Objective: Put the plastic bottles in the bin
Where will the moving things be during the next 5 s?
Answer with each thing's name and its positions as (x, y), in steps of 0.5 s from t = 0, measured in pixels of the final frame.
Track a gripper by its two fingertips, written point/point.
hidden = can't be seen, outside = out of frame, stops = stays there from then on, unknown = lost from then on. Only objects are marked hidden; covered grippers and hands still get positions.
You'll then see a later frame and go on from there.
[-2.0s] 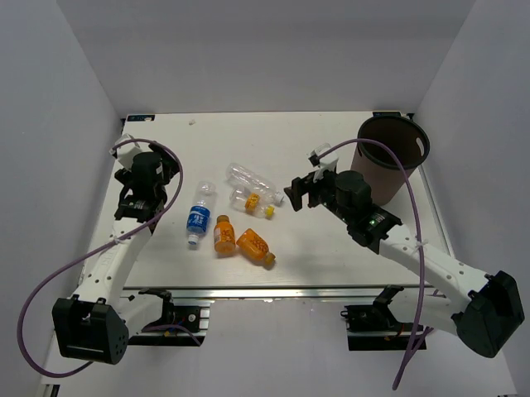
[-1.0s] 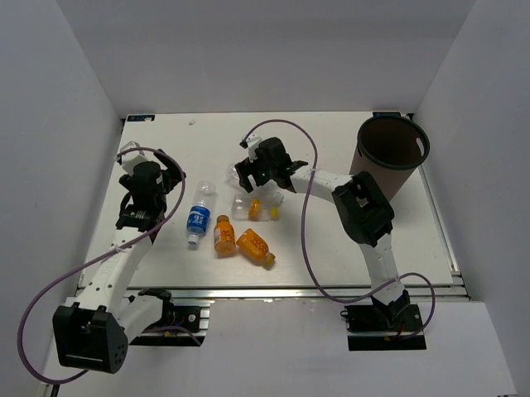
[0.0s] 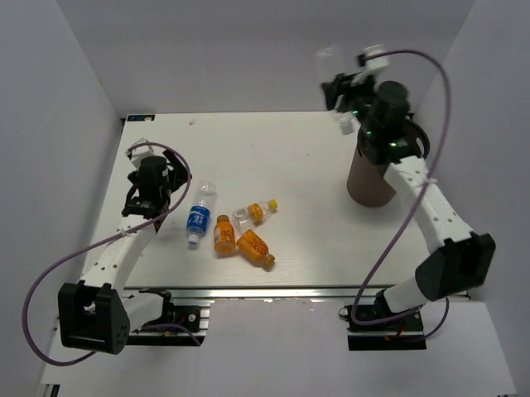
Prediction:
clear unlabelled bottle: (335, 89) (382, 139) (393, 157) (403, 157) (403, 157) (403, 157) (403, 157) hidden hidden hidden (403, 157)
clear bottle with yellow cap: (253, 213) (253, 211) (253, 212) (253, 213) (247, 209) (247, 206) (276, 154) (383, 97) (379, 129) (376, 156) hidden
robot's left gripper: (159, 182)/(182, 168) (171, 182)/(195, 171) (175, 181)/(199, 172) (177, 184)/(200, 174) stops
robot's right gripper: (321, 84)/(339, 79) (372, 105)/(400, 106) (329, 119)/(353, 102) (267, 214)/(263, 191) (255, 219)/(253, 199) (255, 213)/(255, 202) (281, 171)/(287, 158) (371, 114)/(387, 112) (382, 121)/(410, 127) (348, 126)/(375, 121) (273, 205)/(291, 189)

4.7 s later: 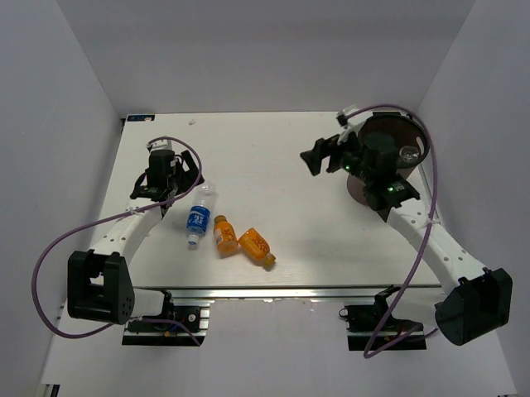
orange juice bottle: (257, 246) (256, 247) (256, 247) (294, 196) (343, 148) (382, 147) (381, 148) hidden hidden hidden (380, 145)
blue-label water bottle: (200, 213) (200, 213) (200, 213) (200, 213) (200, 213) (200, 213) (200, 213) (202, 215) (203, 209) (205, 181) (232, 171)
robot's left gripper: (176, 184)/(200, 175) (180, 187)/(203, 177) (179, 187)/(202, 177) (178, 187)/(201, 177) (177, 187)/(200, 177) (176, 187)/(199, 176) (179, 192)/(201, 182) (189, 210)/(213, 202) (194, 212)/(211, 207) (191, 198)/(206, 193) (228, 156)/(241, 161)
robot's right gripper: (302, 152)/(325, 141) (259, 239)/(273, 220) (249, 258)/(262, 239) (262, 216)/(279, 205) (351, 121)/(375, 121) (382, 120)/(413, 124) (368, 124)/(397, 125) (327, 139)/(353, 131) (321, 143)/(345, 135) (311, 151)/(332, 137) (296, 166)/(308, 146)

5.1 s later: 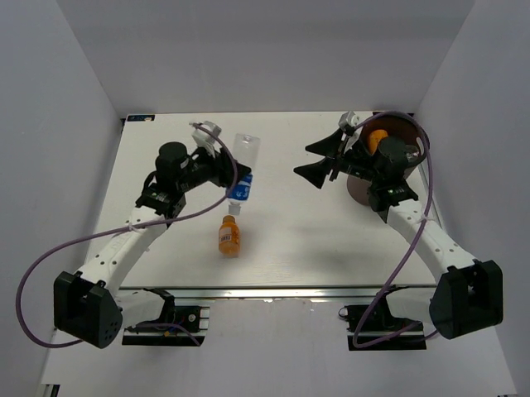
blue-label water bottle: (242, 173) (255, 181) (268, 188) (271, 184) (271, 176) (294, 155) (348, 116) (393, 102) (397, 110) (396, 111) (390, 117)
robot's left gripper: (239, 162)/(250, 168) (267, 179)/(273, 192) (272, 179)/(277, 191) (269, 177)/(276, 189) (268, 174)/(279, 193) (255, 166)/(271, 185) (225, 164)/(250, 168) (219, 177)/(244, 176) (220, 187)/(244, 186) (220, 195)/(245, 194) (221, 196)/(245, 195)
robot's right gripper: (294, 168)/(304, 148) (279, 180)/(280, 160) (276, 175)/(274, 162) (275, 173)/(272, 163) (279, 166)/(280, 151) (280, 159)/(287, 147) (334, 103)/(352, 95) (396, 92)/(420, 91) (393, 100)/(413, 99) (391, 98)/(411, 97) (387, 106)/(406, 105)

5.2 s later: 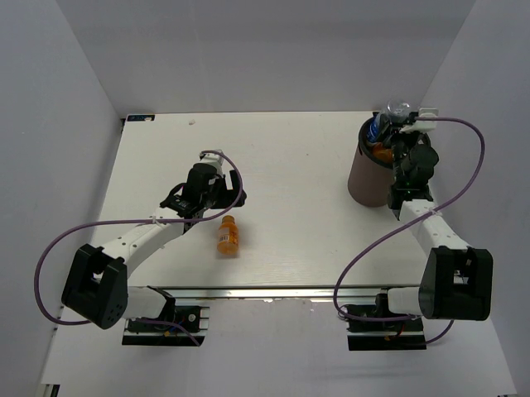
orange juice bottle: (383, 153) (388, 154) (390, 152) (392, 154) (394, 151) hidden hidden hidden hidden (393, 152) (393, 152)
blue-label water bottle: (387, 122) (392, 126) (383, 134) (380, 138) (382, 138) (383, 140) stops
orange juice bottle: (228, 236) (228, 236) (228, 236) (228, 236) (228, 236) (228, 236) (228, 236) (232, 231) (253, 196) (275, 197) (283, 201)
robot's left gripper: (221, 196)/(245, 195) (221, 196)/(245, 195) (220, 196)/(244, 195) (216, 218)/(240, 214) (216, 217)/(239, 213) (216, 218)/(239, 213) (218, 234)/(240, 228) (222, 247)/(239, 242) (251, 202)/(265, 204) (274, 202)/(282, 211) (284, 206)/(291, 215)
robot's right gripper: (385, 114)/(403, 115) (391, 117)/(421, 123) (409, 106)/(443, 113) (385, 111)/(416, 109) (392, 129)/(418, 131) (396, 136)/(428, 138) (361, 140)/(391, 127) (351, 147)/(377, 131) (289, 179)/(302, 158) (283, 181)/(293, 167) (279, 183)/(285, 173)

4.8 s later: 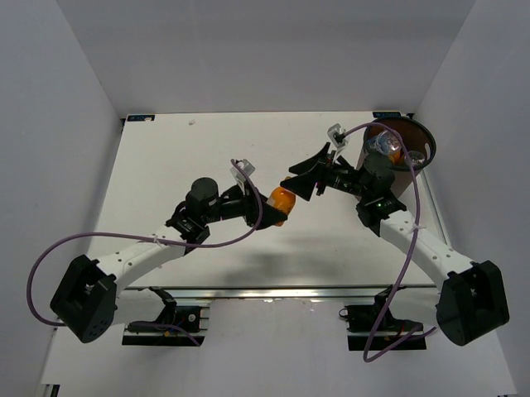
orange juice bottle: (281, 202) (285, 200) (305, 170) (356, 116) (407, 99) (414, 119) (408, 135) (410, 140) stops
robot's left gripper: (280, 206)/(287, 216) (284, 204)/(292, 213) (281, 196)/(295, 208) (265, 196)/(284, 204) (246, 197)/(270, 201) (241, 199)/(265, 203) (240, 200)/(265, 203) (240, 201)/(265, 204) (212, 191)/(238, 188) (185, 188)/(210, 177) (173, 188)/(197, 175)
robot's right gripper: (280, 182)/(288, 169) (281, 180)/(286, 174) (290, 167)/(298, 162) (367, 80)/(383, 79) (425, 77)/(442, 79) (419, 102)/(436, 104) (409, 112)/(425, 114) (409, 108)/(442, 110) (396, 105)/(430, 103) (299, 135)/(322, 121) (275, 157)/(295, 148)

